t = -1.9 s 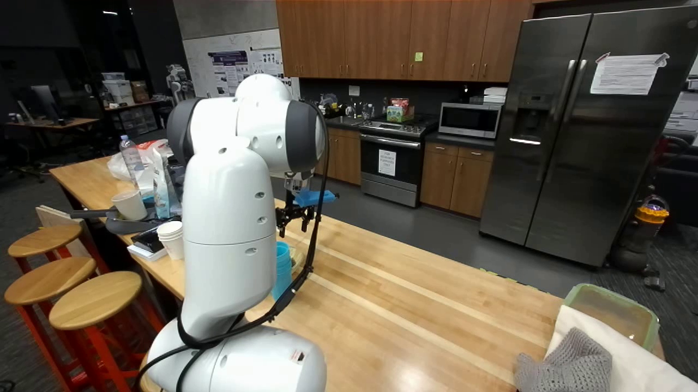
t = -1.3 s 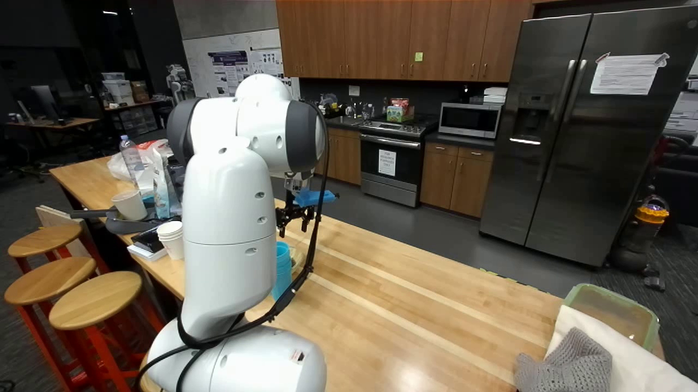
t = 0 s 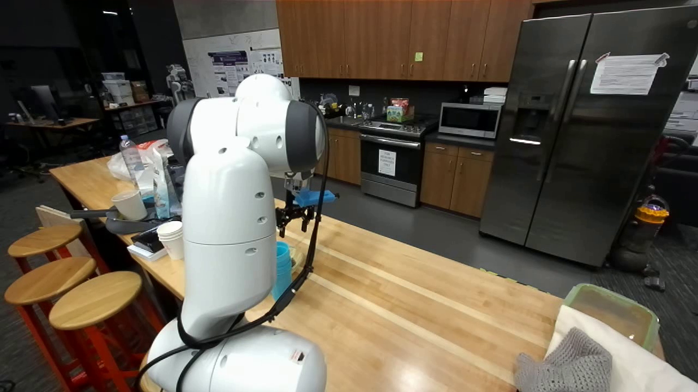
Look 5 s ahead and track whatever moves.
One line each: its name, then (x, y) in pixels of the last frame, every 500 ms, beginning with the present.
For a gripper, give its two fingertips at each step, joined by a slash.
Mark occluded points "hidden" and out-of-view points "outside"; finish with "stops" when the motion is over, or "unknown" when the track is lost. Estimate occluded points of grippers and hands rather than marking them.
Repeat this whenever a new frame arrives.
woven basket: (268, 266) (268, 266) (268, 266) (268, 266) (268, 266) (269, 265) (269, 264) (270, 263) (276, 259) (292, 254) (325, 250)
red and green toy strawberry: hidden hidden hidden hidden hidden hidden hidden hidden (287, 247) (301, 245) (333, 241)
bundle of dark utensils: hidden hidden hidden hidden hidden hidden hidden hidden (280, 260) (294, 259) (326, 255)
gripper: (303, 231)/(283, 237) (303, 231)/(283, 237) (302, 233)/(282, 239) (304, 238)/(283, 243) (308, 252)/(287, 255) (306, 254)/(292, 255) (301, 255)/(296, 256) (299, 252)/(297, 252) (304, 251)/(302, 251) (320, 251)/(319, 251) (355, 243)/(354, 243)

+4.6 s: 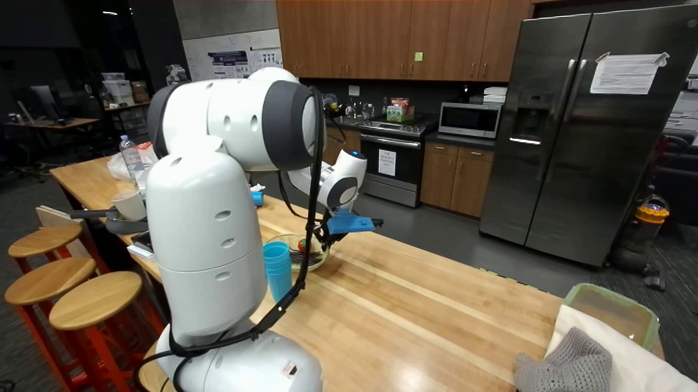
woven basket: (296, 254) (332, 249) (357, 256) (372, 263) (386, 269) (385, 268) (384, 268) (378, 269) (359, 271) (340, 273) (328, 274)
red and green toy strawberry: (304, 245) (340, 240) (365, 247) (382, 255) (398, 264) (397, 265) (396, 265) (391, 266) (373, 269) (355, 272) (344, 274)
bundle of dark utensils: (298, 258) (334, 254) (357, 260) (371, 267) (384, 273) (383, 272) (382, 272) (376, 273) (358, 275) (340, 278) (329, 279)
gripper: (326, 249)/(324, 250) (362, 242)/(361, 243) (388, 252)/(386, 252) (411, 271)/(410, 271) (419, 275)/(417, 275) (423, 276)/(412, 277) (423, 276)/(409, 276) (405, 267)/(382, 270) (382, 266)/(357, 269) (364, 266)/(337, 270) (354, 266)/(326, 269)

